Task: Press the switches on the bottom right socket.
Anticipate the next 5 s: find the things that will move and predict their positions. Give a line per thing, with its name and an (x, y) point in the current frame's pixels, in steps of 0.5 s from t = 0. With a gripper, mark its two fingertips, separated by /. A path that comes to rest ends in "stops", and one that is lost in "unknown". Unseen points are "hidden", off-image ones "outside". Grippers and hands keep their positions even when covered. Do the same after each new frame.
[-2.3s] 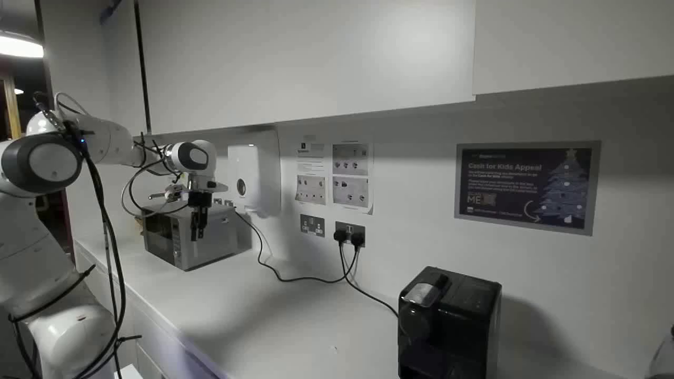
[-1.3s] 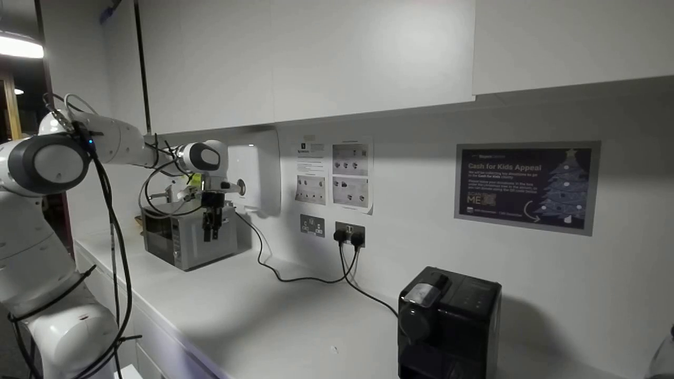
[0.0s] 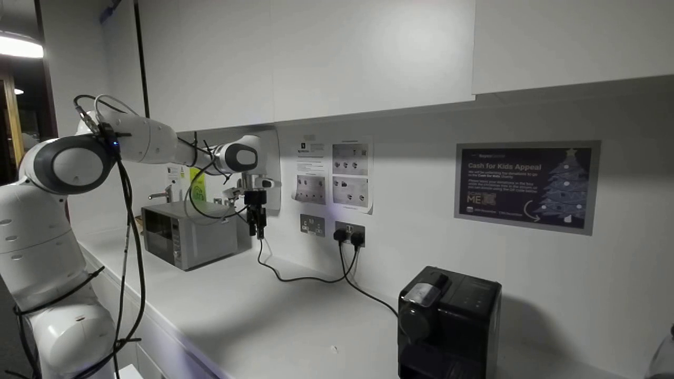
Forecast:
gripper: (262, 239)/(254, 236) (274, 240)/(266, 236) (288, 240)/(280, 237) (306, 240)/(297, 239) (306, 241)/(297, 240) (305, 243)/(297, 241) (311, 245)/(308, 238) (321, 242)/(320, 233) (327, 242)/(327, 236) (332, 238)/(332, 237) (339, 235)/(340, 234)

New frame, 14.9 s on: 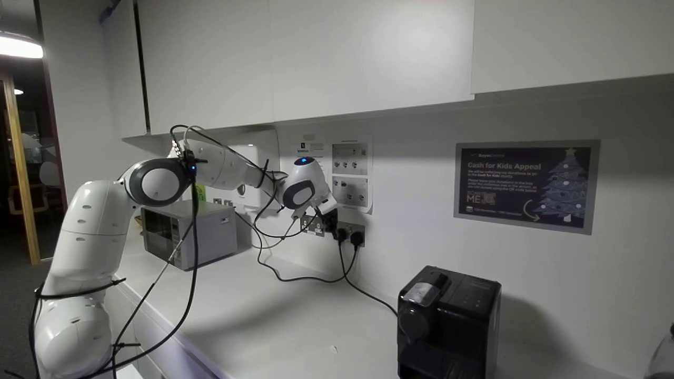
gripper: (337, 236)/(337, 236) (343, 232)/(343, 232) (348, 231)/(348, 231) (350, 231)/(350, 231) (350, 231)/(350, 231) (350, 236)/(350, 236) (350, 236)/(350, 236) (346, 239)/(346, 239) (337, 241)/(338, 241) (325, 250)/(325, 250) (311, 259)/(311, 259)

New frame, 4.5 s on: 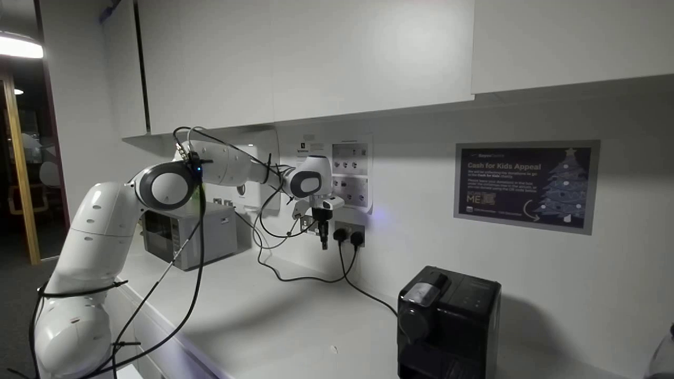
gripper: (326, 250)/(326, 250) (311, 259)/(311, 259) (309, 259)/(309, 259) (310, 259)/(309, 259) (309, 264)/(309, 264) (298, 284)/(298, 284) (279, 291)/(279, 291) (263, 288)/(263, 288) (248, 280)/(248, 280) (242, 267)/(242, 267) (247, 263)/(247, 263)

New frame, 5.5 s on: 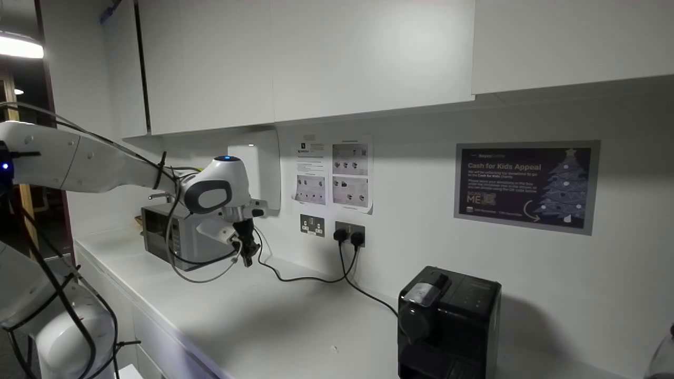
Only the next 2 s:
gripper: (250, 266)/(250, 266) (253, 268)/(249, 267) (259, 269)/(244, 264) (262, 278)/(245, 275) (261, 293)/(245, 291)

